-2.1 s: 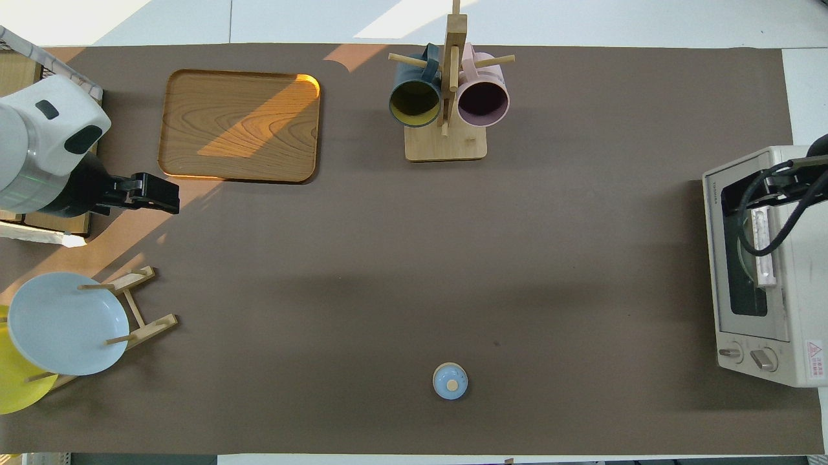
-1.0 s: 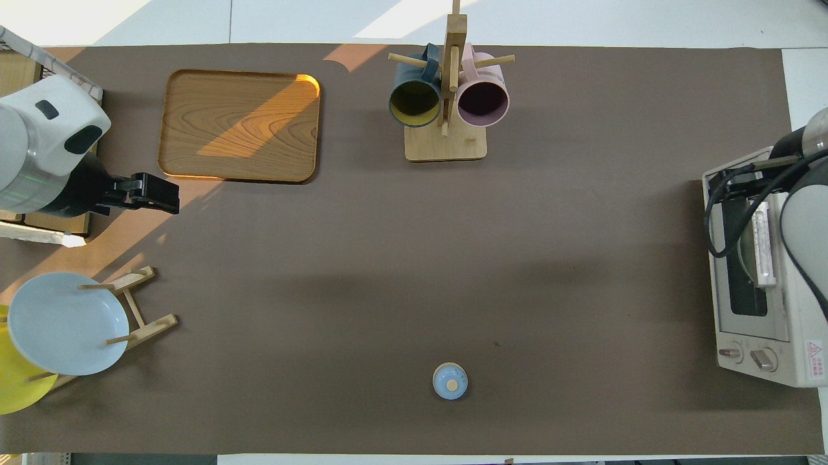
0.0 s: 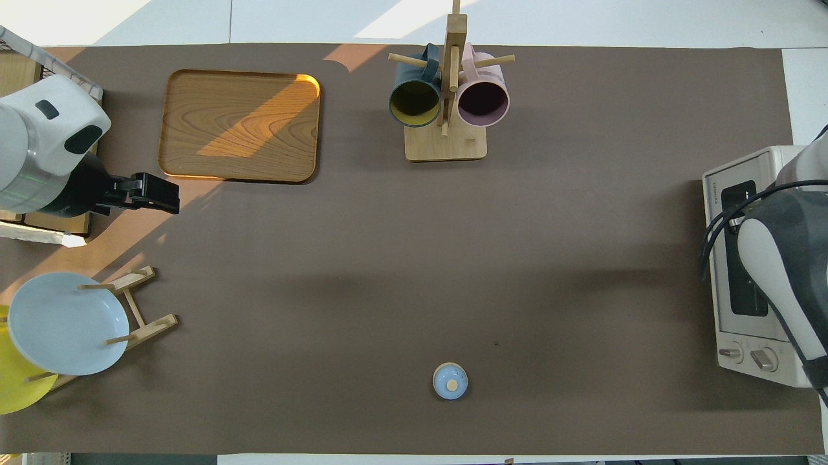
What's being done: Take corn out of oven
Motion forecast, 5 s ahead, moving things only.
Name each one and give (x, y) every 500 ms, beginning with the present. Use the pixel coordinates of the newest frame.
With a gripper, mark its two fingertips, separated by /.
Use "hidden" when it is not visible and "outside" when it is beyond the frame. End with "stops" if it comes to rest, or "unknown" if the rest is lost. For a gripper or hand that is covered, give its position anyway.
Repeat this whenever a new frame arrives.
toaster oven door with glass window: (747, 252) (747, 252) (747, 252) (746, 252) (718, 251) (686, 252) (673, 253) stops
pale green plate: hidden hidden hidden hidden hidden hidden hidden (768, 251) hidden (733, 243) (716, 239)
robot's right gripper: (751, 233)/(751, 233) (755, 236)/(755, 237) (765, 240)/(765, 240) (771, 241)/(770, 241) (728, 242)/(727, 242) (635, 247)/(634, 247) (623, 249)/(623, 249) (595, 246)/(595, 246) (697, 246)/(658, 249) (709, 255)/(683, 256) (702, 256)/(680, 257)

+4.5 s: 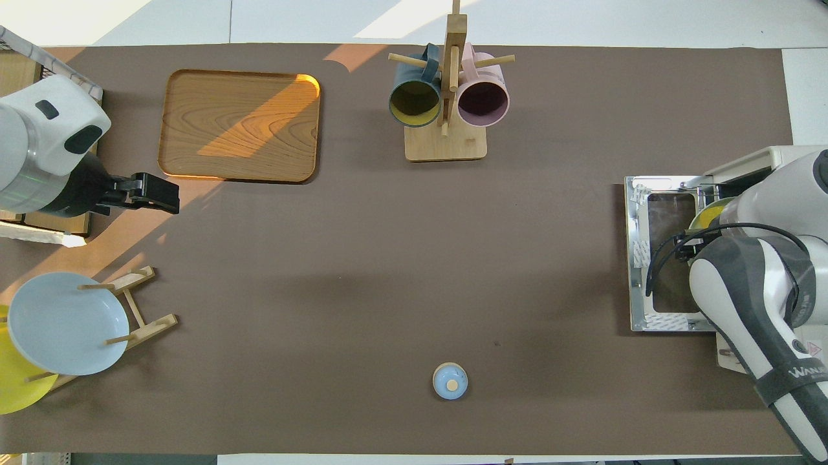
toaster oven door with glass window: (671, 253) (671, 253) (671, 253) (671, 253) (671, 253) (671, 253) (671, 253) (671, 253) (671, 253) (679, 253) (717, 251)
pale green plate: (734, 243) (717, 239) (700, 236) hidden (484, 242) (467, 248) stops
yellow corn cob: (715, 248) hidden hidden hidden (488, 244) (470, 249) stops
robot's left gripper: (171, 203)/(105, 206) (171, 203)/(105, 206) (171, 203)/(105, 206) (171, 203)/(105, 206) (171, 203)/(105, 206) (171, 203)/(105, 206) (172, 204)/(106, 206) (180, 205)/(113, 206) (306, 226)/(242, 228) (444, 257)/(389, 258) (483, 243)/(434, 242)
robot's right gripper: (710, 255)/(683, 255) (703, 256)/(681, 257) (670, 254)/(667, 254) (551, 249)/(550, 249) (438, 243)/(437, 243) (432, 240)/(412, 238) (555, 202)/(519, 201) (579, 230)/(578, 230) (611, 240)/(610, 240) (621, 239)/(621, 239) (659, 233)/(659, 233)

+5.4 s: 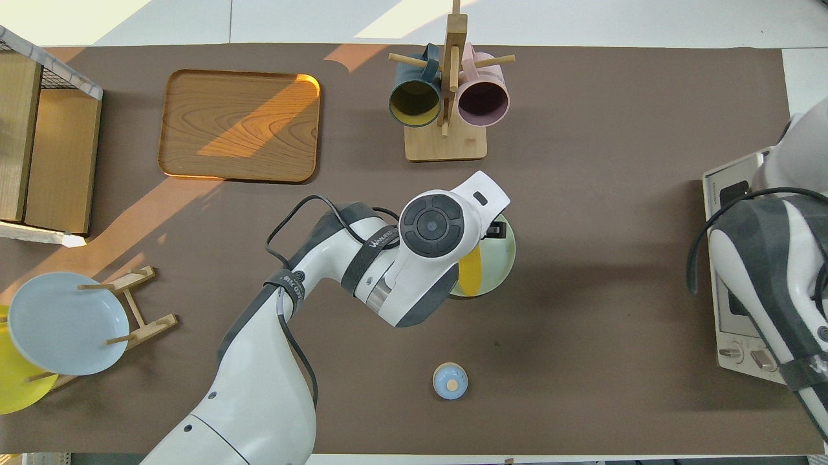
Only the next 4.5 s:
yellow corn cob: (466, 249) (466, 249) (466, 249) (449, 242) (333, 180) (272, 137) (245, 118) (247, 119) stops
robot's left gripper: (486, 227)/(439, 226) (483, 231)/(437, 230) (479, 235)/(442, 233) (466, 230)/(439, 229) (351, 164)/(322, 166) (266, 116)/(240, 117) (256, 105)/(231, 106) (258, 100)/(214, 100) (200, 100)/(144, 105) (154, 169)/(85, 174)
robot's right gripper: (749, 230)/(749, 231) (761, 225)/(760, 226) (771, 210)/(735, 218) (804, 190)/(735, 201) (803, 192)/(733, 201) (797, 193)/(726, 201) (797, 200)/(726, 208) stops

